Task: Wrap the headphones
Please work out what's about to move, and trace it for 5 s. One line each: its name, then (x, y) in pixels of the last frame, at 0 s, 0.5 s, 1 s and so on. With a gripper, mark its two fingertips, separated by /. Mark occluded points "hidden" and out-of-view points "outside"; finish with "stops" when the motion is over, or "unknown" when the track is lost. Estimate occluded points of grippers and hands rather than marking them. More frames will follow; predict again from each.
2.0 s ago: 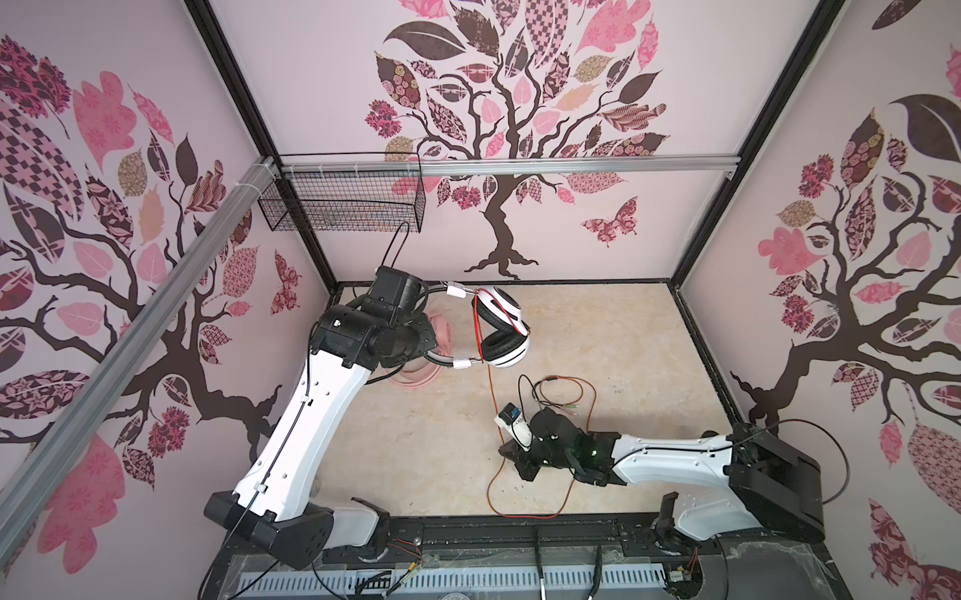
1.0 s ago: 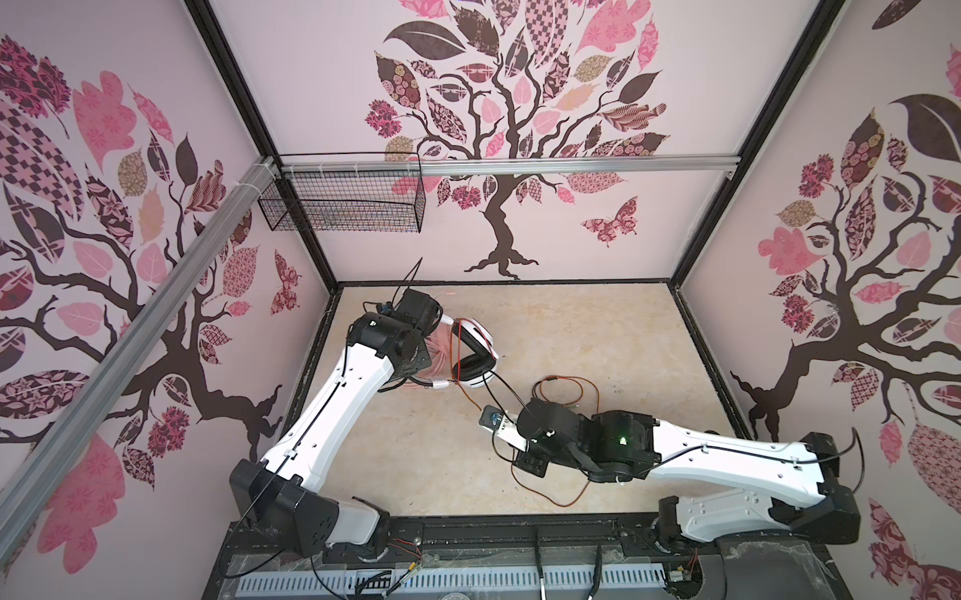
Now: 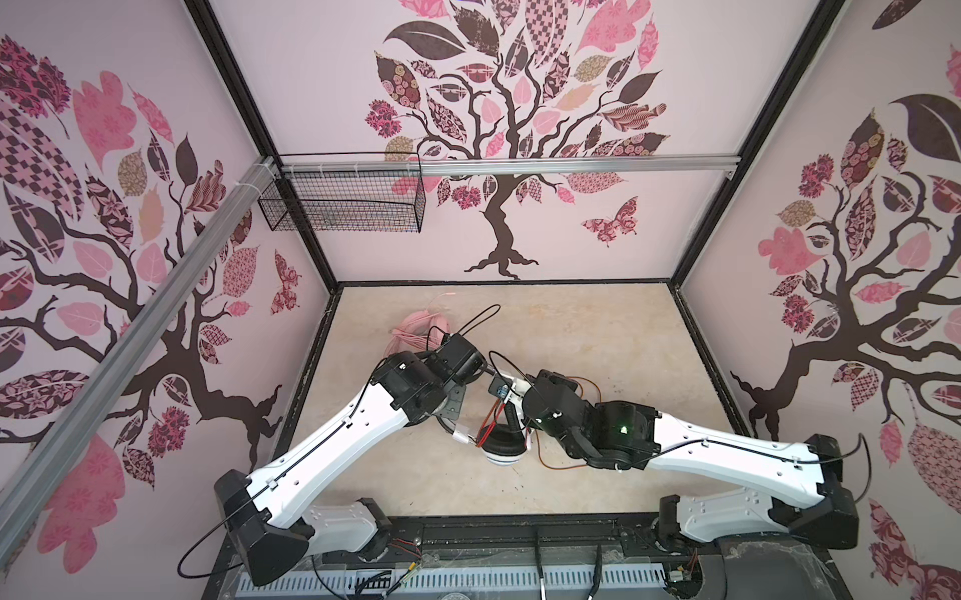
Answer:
white and black headphones with red cable: (490, 420) (490, 417) (502, 433) (498, 415) (496, 397) (501, 378) (502, 375) (502, 370) (499, 357) (494, 340) (494, 337)
robot's left gripper: (439, 396)/(440, 396) (436, 396)/(437, 397) (446, 405)/(447, 405) (448, 407)/(449, 407) (439, 386)/(440, 386) (442, 372)/(443, 372) (442, 371)/(443, 371) (441, 369)/(442, 369) (439, 360)/(440, 360) (440, 344)/(441, 344) (439, 346)/(440, 346)
robot's right gripper: (527, 378)/(528, 376) (533, 375)/(534, 374) (528, 375)/(536, 363) (538, 383)/(550, 369) (530, 411)/(540, 403) (526, 420)/(533, 414) (522, 423)/(527, 418) (520, 436)/(523, 433) (522, 437)/(523, 436) (523, 429)/(528, 423) (518, 420)/(526, 411)

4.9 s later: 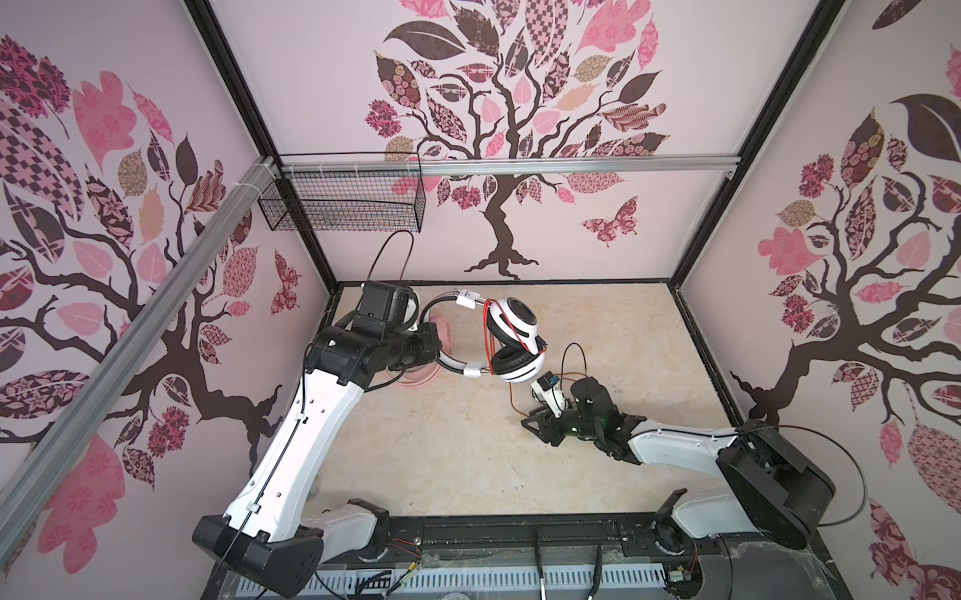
white and black headphones with red cable: (494, 337) (494, 338) (497, 340) (491, 334) (486, 329) (483, 329) (483, 336) (483, 343) (487, 345) (501, 359) (516, 390)
robot's left gripper: (439, 346)/(440, 345) (440, 346)/(441, 346) (441, 346)/(442, 346) (439, 349)/(439, 348) (438, 344)/(439, 344) (435, 344)/(436, 344) (437, 348)/(438, 348) (437, 356)/(438, 355) (435, 357)/(436, 357) (451, 361)/(452, 361) (479, 375)/(479, 375)
robot's right gripper: (522, 424)/(529, 415) (509, 417)/(516, 408) (524, 435)/(524, 434) (533, 446)/(533, 445) (527, 445)/(527, 444) (522, 446)/(523, 445) (510, 454)/(510, 453) (503, 465)/(503, 463) (510, 439)/(511, 438) (521, 402)/(522, 401) (554, 382)/(554, 381)

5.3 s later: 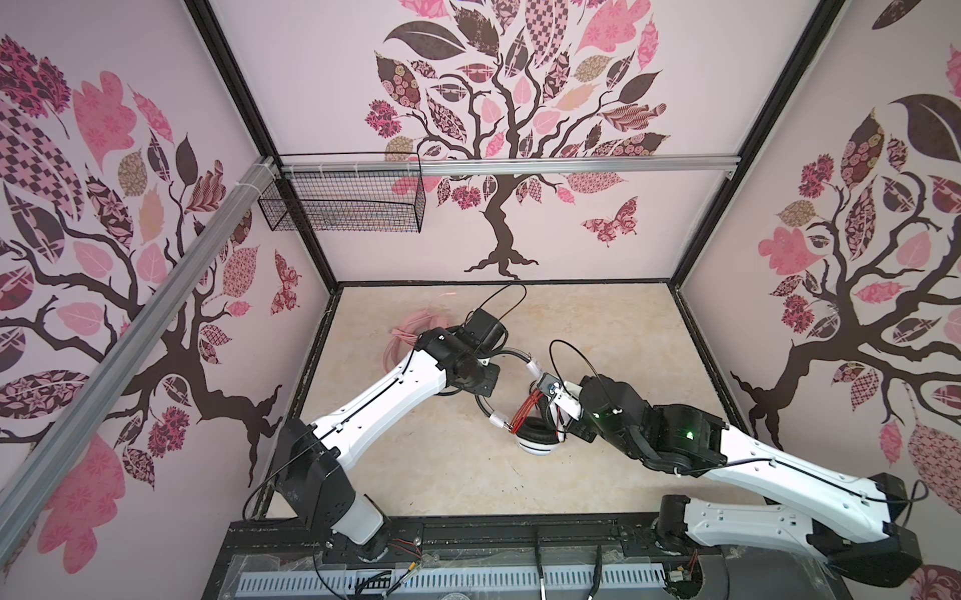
white and black headphones with red cable: (524, 406) (526, 414) (525, 420) (518, 390) (517, 357) (504, 337) (496, 316) stops
robot's left gripper: (481, 382)/(482, 383) (484, 389)/(484, 390) (473, 391)/(474, 391) (463, 375)/(464, 375) (456, 353)/(457, 353) (437, 346)/(438, 345) (425, 333)/(426, 333) stops
robot's right gripper: (561, 390)/(562, 388) (565, 388)/(570, 381) (559, 394)/(565, 386) (533, 403)/(540, 394) (529, 417)/(538, 407) (537, 428)/(550, 417) (543, 419)/(557, 410) (529, 419)/(542, 412) (511, 402)/(521, 397) (504, 387)/(512, 384) (509, 391)/(509, 391)

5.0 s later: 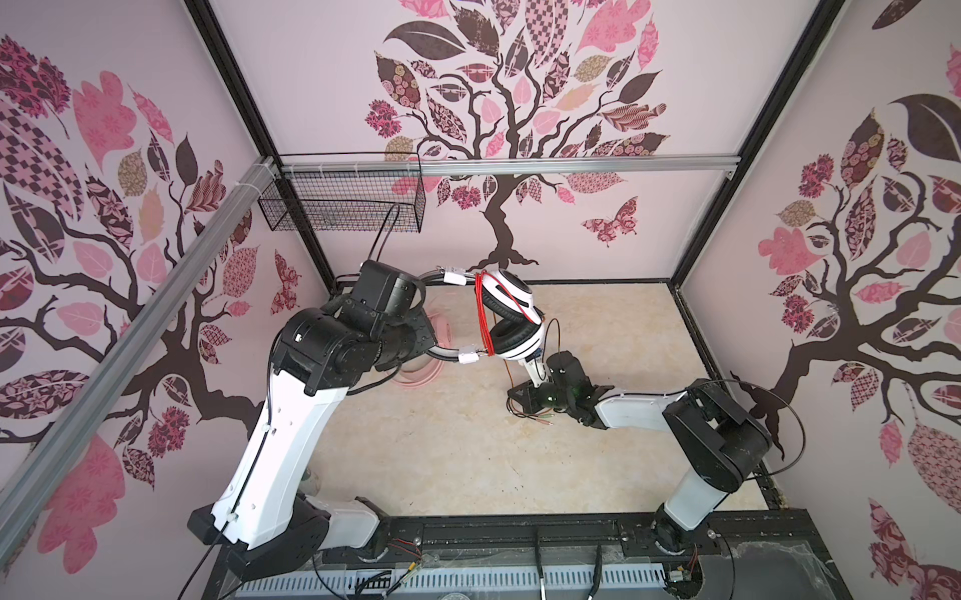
white and black headphones with red cable: (494, 315) (488, 320) (471, 319) (466, 332) (464, 349) (467, 371) (485, 406) (490, 415) (499, 406) (501, 367) (499, 338)
robot's left gripper: (423, 335)/(424, 335) (423, 338)/(424, 337) (413, 341)/(413, 341) (425, 335)/(425, 334) (402, 344)/(403, 343) (415, 355)/(416, 356) (437, 377)/(438, 378) (438, 384)/(439, 385) (444, 388)/(445, 389) (438, 362)/(438, 362) (424, 335)/(425, 335)
robot's right gripper: (509, 393)/(510, 392) (523, 422)/(523, 422) (543, 440)/(543, 439) (544, 450)/(544, 448) (542, 425)/(542, 424) (548, 403)/(548, 402) (546, 379)/(546, 378) (544, 357)/(545, 356) (531, 376)/(533, 374) (527, 386)/(535, 377) (531, 409)/(542, 402)

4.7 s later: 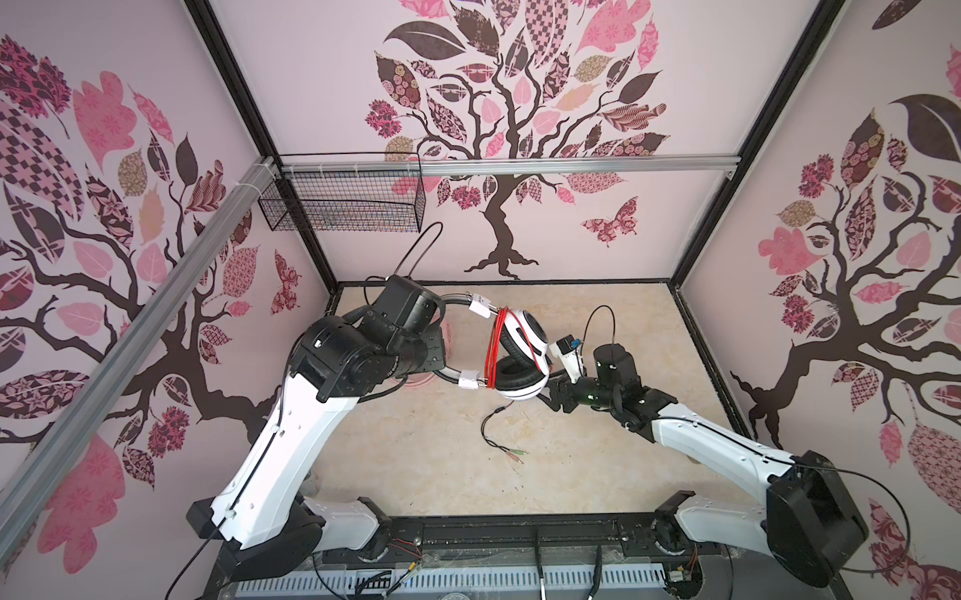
white and black headphones with red cable: (500, 349) (499, 331) (499, 330) (499, 328) (499, 328) (498, 328) (490, 326) (480, 319) (482, 316) (458, 326) (469, 367)
robot's left gripper: (430, 348)/(431, 348) (425, 334)/(427, 334) (427, 333)/(428, 332) (427, 333)/(428, 332) (426, 332)/(427, 332) (424, 332)/(425, 332) (418, 331)/(419, 331) (404, 327)/(405, 327) (416, 333)/(417, 332) (394, 338)/(395, 337) (409, 355)/(410, 356)
robot's right gripper: (531, 389)/(542, 380) (528, 423)/(538, 415) (506, 410)/(513, 405) (489, 393)/(499, 392) (485, 380)/(494, 383) (486, 386)/(492, 388) (488, 400)/(490, 400) (488, 449)/(490, 446) (479, 471)/(481, 467) (495, 457)/(496, 452) (518, 430)/(520, 425)

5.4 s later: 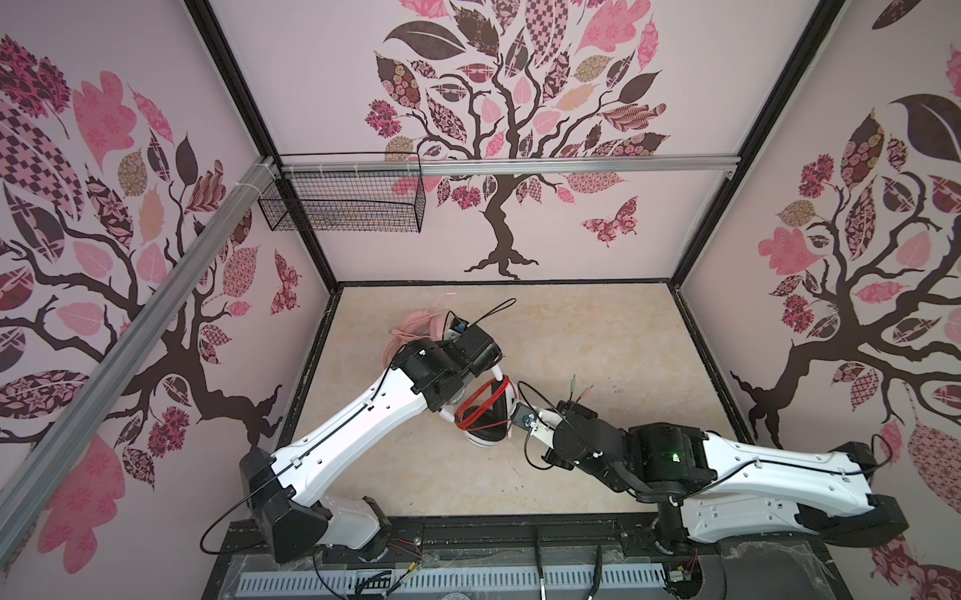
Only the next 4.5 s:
white and black headphones with red cable: (480, 402) (492, 425) (491, 422) (490, 418) (495, 398) (501, 384) (506, 376) (510, 370) (513, 364) (514, 359)
robot's left gripper: (432, 372)/(432, 372) (448, 386)/(449, 386) (453, 392)/(454, 392) (436, 388)/(437, 388) (437, 384)/(438, 384) (441, 376)/(442, 376) (444, 367)/(445, 367) stops
robot's right gripper: (535, 413)/(537, 409) (539, 401)/(541, 397) (534, 392)/(537, 387) (525, 415)/(537, 397) (540, 405)/(560, 386) (547, 393)/(567, 390) (534, 399)/(548, 394) (513, 381)/(520, 373) (505, 371)/(511, 362) (505, 379)/(506, 378)

